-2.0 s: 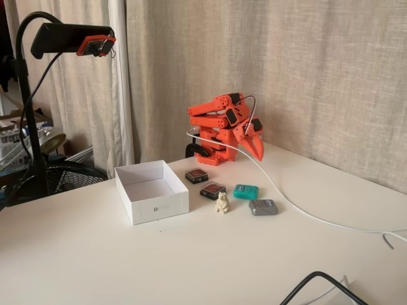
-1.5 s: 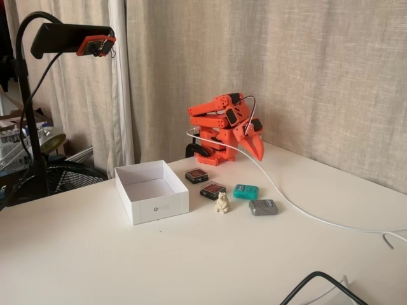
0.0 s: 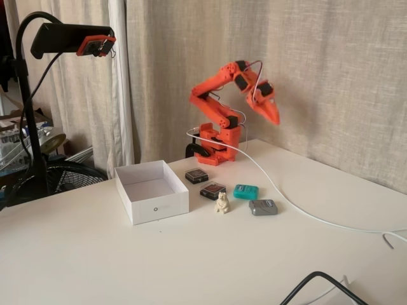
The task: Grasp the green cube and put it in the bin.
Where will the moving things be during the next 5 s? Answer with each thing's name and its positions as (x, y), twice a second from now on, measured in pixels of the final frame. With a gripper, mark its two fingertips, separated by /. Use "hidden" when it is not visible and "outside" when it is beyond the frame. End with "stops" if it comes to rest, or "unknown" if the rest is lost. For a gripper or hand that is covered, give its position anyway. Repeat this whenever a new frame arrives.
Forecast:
gripper: (279, 124)/(279, 124) (275, 105)/(307, 84) (273, 111)/(303, 94) (257, 134)/(278, 136) (247, 144)/(262, 163) (234, 166)/(238, 189) (234, 173)/(239, 200) (240, 176)/(250, 204) (239, 180)/(248, 206) (236, 183)/(242, 206) (237, 187)/(242, 205)

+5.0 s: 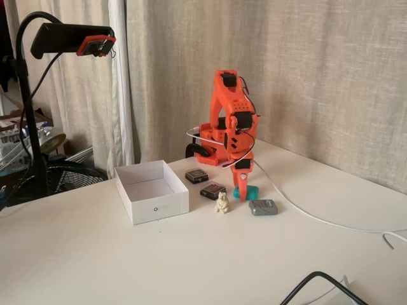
teal green floss case: (245, 192) (245, 192) (245, 192) (245, 192) (248, 192) (249, 181) (234, 166) (175, 155) (144, 160) (144, 174) (144, 189)
gripper: (237, 187)/(242, 205) (240, 191)/(246, 207) (240, 191)/(245, 205) (241, 193)/(244, 201) (245, 194)/(248, 202) (248, 189)/(252, 197) (231, 168)/(232, 172) (171, 155)/(161, 154) (144, 161)/(131, 160) (142, 158)/(111, 151) (179, 149)/(150, 137)

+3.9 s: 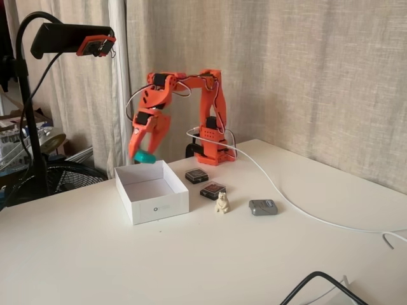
teal green floss case: (144, 157) (144, 171) (144, 186) (144, 194) stops
gripper: (146, 161)/(133, 159) (140, 161)/(121, 157) (163, 152)/(127, 144) (256, 126)/(275, 100) (264, 128)/(288, 98) (256, 141)/(279, 117) (253, 153)/(279, 138) (257, 162)/(257, 162) stops

